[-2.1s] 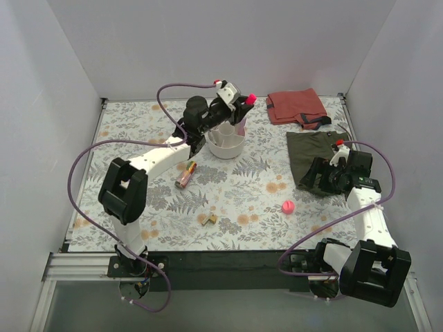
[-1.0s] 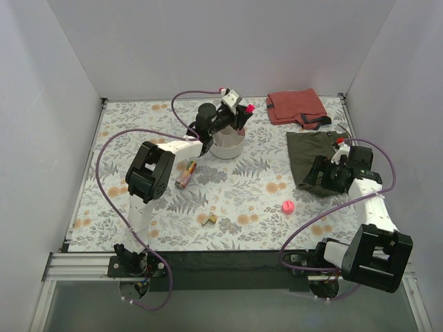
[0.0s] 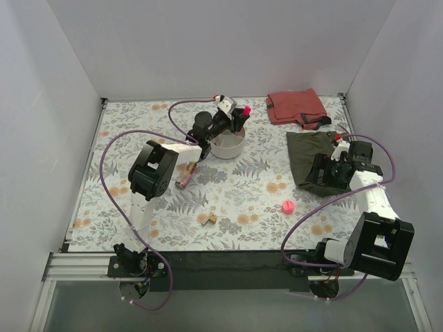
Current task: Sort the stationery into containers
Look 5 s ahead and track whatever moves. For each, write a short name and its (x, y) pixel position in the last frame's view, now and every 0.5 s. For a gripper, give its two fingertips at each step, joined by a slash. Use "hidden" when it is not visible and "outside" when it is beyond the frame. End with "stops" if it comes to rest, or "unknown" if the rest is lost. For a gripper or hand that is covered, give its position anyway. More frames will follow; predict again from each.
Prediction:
pink-capped highlighter: (242, 119) (237, 127) stops
robot's left gripper: (244, 110)/(249, 115) (243, 108)/(255, 119) (224, 84)/(240, 102) (169, 141)/(190, 151) (126, 158)/(147, 153) (121, 159)/(142, 153) (122, 159)/(142, 153) (123, 159)/(143, 153) (124, 160)/(144, 154) stops
robot's right gripper: (306, 180)/(325, 183) (306, 180)/(325, 183) (302, 176)/(320, 178) (260, 186)/(269, 170) (226, 210)/(233, 196) (212, 218)/(219, 205) (210, 224)/(218, 210) (211, 223)/(219, 212) (208, 217)/(213, 209) (209, 219)/(215, 210) (213, 212)/(213, 212)

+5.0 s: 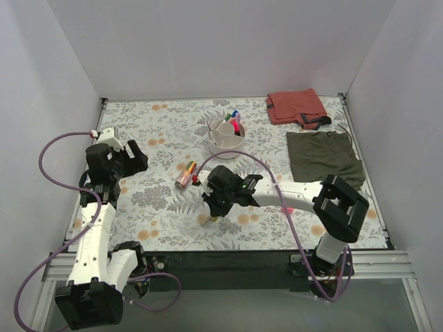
small yellow eraser: (215, 218) (223, 157) hidden hidden hidden hidden (236, 143) stops
robot's left gripper: (126, 162)/(146, 156) (131, 160)/(150, 155) (135, 154)/(154, 150) (136, 151)/(154, 147) (136, 149)/(154, 145) (135, 148)/(154, 144) (131, 145)/(151, 142) (126, 146)/(146, 143) stops
robot's right gripper: (213, 213)/(213, 213) (217, 163)/(217, 163) (227, 119)/(227, 119) (229, 131)/(229, 131) (231, 134)/(235, 129) (226, 142)/(232, 134) (218, 215)/(212, 203) (211, 219)/(204, 211) (207, 224)/(201, 217) (202, 226)/(197, 220) (203, 226)/(202, 225)

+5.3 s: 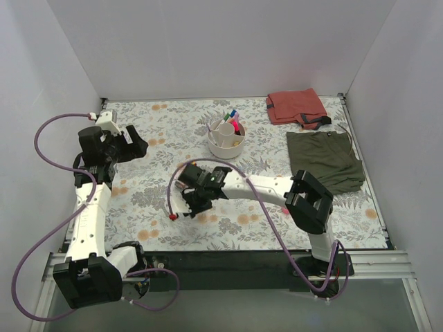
robot's left gripper: (127, 147)/(147, 143) (131, 150)/(150, 146) (132, 147)/(151, 143) (131, 146)/(151, 143) (130, 146)/(150, 143) (130, 147)/(150, 144) (132, 147)/(152, 145) (170, 162)/(188, 168) (178, 151)/(196, 160) (183, 157)/(199, 168) (185, 160)/(199, 171)
robot's right gripper: (195, 209)/(195, 209) (227, 119)/(227, 119) (224, 129)/(224, 129) (229, 142)/(229, 142) (226, 145)/(226, 145) (224, 145)/(223, 140) (224, 146)/(223, 139) (236, 150)/(239, 142) (257, 154)/(262, 146) (263, 153)/(269, 146) (265, 153)/(271, 145)

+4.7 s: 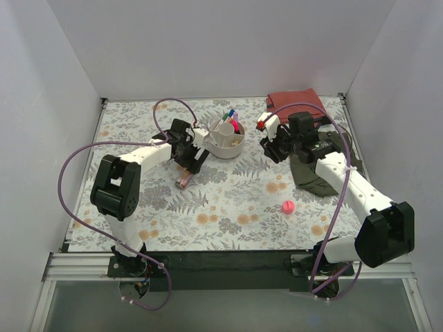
clear tube of coloured pens: (186, 175) (189, 176) (192, 176) (195, 177) (199, 178) (202, 179) (205, 179) (208, 180) (212, 181) (215, 181) (218, 182)
robot's left gripper: (183, 160)/(199, 171) (186, 162)/(199, 171) (191, 166)/(198, 172) (201, 154)/(208, 158) (218, 173)/(226, 180) (222, 167)/(231, 175) (229, 185)/(236, 193) (246, 177)/(253, 186) (249, 170)/(256, 178) (232, 150)/(241, 157) (232, 162)/(241, 166)
robot's right gripper: (265, 153)/(270, 146) (266, 153)/(271, 145) (267, 156)/(273, 148) (271, 154)/(277, 147) (275, 157)/(281, 150) (276, 161)/(282, 154) (275, 159)/(281, 152) (274, 160)/(280, 153) (268, 169)/(273, 163) (259, 184)/(265, 180) (250, 187)/(256, 183)

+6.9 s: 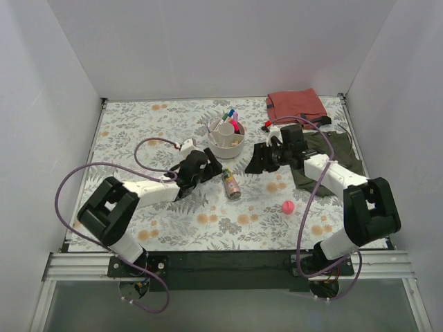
clear tube of coloured pens: (230, 185) (228, 185) (226, 186) (224, 186) (221, 186) (219, 187) (217, 187) (214, 190) (209, 193) stops
robot's left gripper: (205, 171)/(220, 164) (159, 146)/(180, 138) (146, 154)/(168, 145) (147, 155)/(169, 147) (148, 155)/(170, 149) (147, 153)/(170, 148) (154, 155)/(176, 151) (155, 158)/(177, 154) (159, 168)/(179, 164) (188, 189)/(190, 188) (198, 188)/(199, 188)
robot's right gripper: (245, 171)/(255, 168) (223, 171)/(238, 167) (221, 174)/(236, 170) (219, 181)/(231, 178) (220, 182)/(229, 179) (223, 174)/(231, 169) (209, 184)/(216, 175) (204, 186)/(211, 176) (199, 194)/(205, 185) stops

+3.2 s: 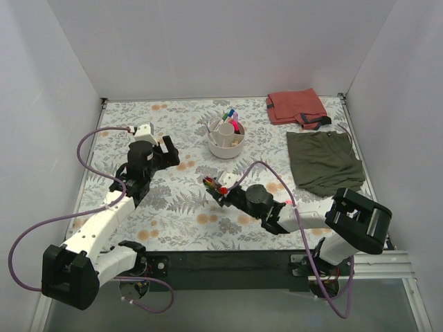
clear tube of coloured pens: (216, 187) (212, 192) (207, 193) (207, 195) (209, 196) (210, 197) (211, 197) (211, 197) (213, 195) (215, 199) (217, 203)
robot's left gripper: (155, 154)/(176, 150) (157, 162)/(178, 159) (167, 179)/(186, 177) (193, 193)/(194, 192) (200, 185)/(201, 185) (202, 181)/(203, 181) (203, 179)/(204, 179) (202, 184)/(203, 184) (204, 184)/(205, 184) (207, 184)/(208, 184) (181, 165)/(194, 162)
robot's right gripper: (207, 188)/(214, 177) (203, 194)/(209, 184) (198, 193)/(204, 184) (201, 196)/(207, 186) (200, 196)/(206, 186) (200, 196)/(206, 186) (202, 198)/(208, 188) (203, 197)/(209, 187) (204, 195)/(210, 185) (203, 193)/(211, 178) (202, 196)/(206, 175)

